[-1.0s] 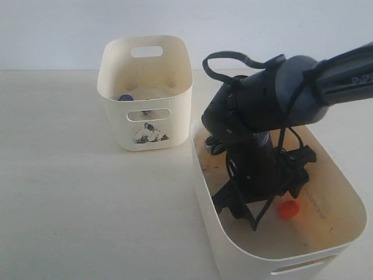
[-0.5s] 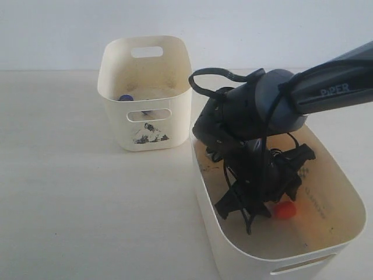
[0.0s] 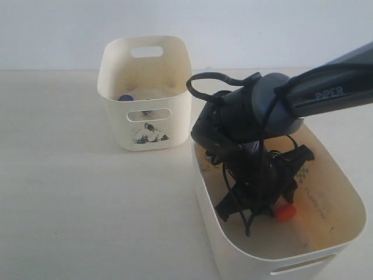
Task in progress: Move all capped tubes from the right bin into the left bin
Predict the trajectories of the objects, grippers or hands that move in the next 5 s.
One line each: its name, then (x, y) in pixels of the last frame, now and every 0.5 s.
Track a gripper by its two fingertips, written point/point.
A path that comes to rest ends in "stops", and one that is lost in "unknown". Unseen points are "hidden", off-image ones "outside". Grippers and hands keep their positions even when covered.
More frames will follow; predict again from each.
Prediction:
clear tube with orange cap: (274, 197) (282, 192) (165, 19) (138, 77) (138, 113) stops
robot's right gripper: (274, 219)/(291, 207) (279, 212)/(298, 199) (150, 8)/outside (123, 30)/(148, 25) outside (221, 74)/(222, 74) (219, 71)/(220, 70) (229, 63)/(229, 62) outside outside outside

